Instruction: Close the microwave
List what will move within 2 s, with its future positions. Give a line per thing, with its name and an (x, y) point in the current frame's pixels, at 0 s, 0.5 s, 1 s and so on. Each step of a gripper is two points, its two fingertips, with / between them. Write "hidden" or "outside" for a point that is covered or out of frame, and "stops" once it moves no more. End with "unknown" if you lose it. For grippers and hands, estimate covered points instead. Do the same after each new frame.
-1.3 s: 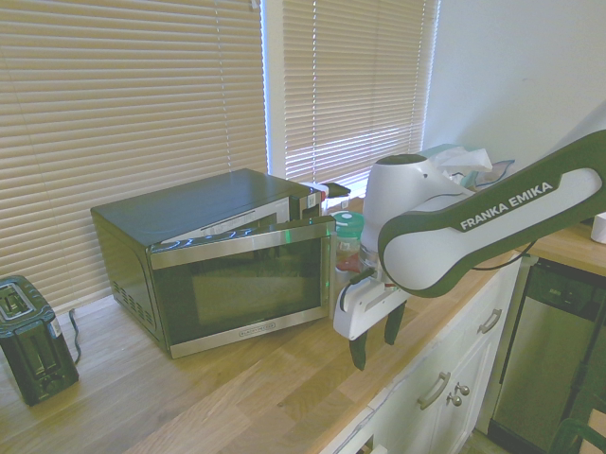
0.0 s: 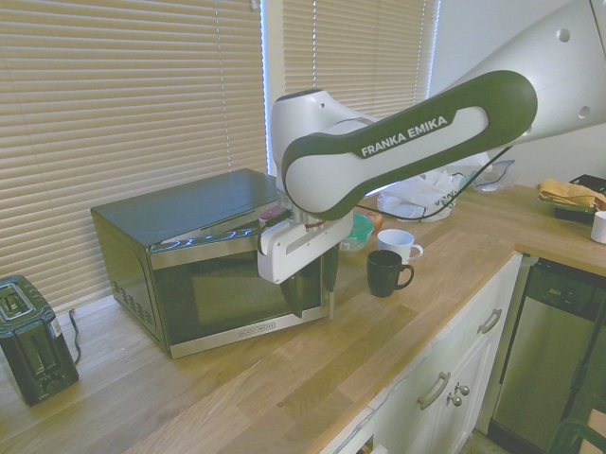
microwave door: (248, 286) (247, 284) (237, 271) stops
gripper: (328, 286)/(299, 309) (309, 260)/(281, 280) (282, 238)/(256, 255) (276, 237)/(250, 254) (295, 262)/(270, 283)

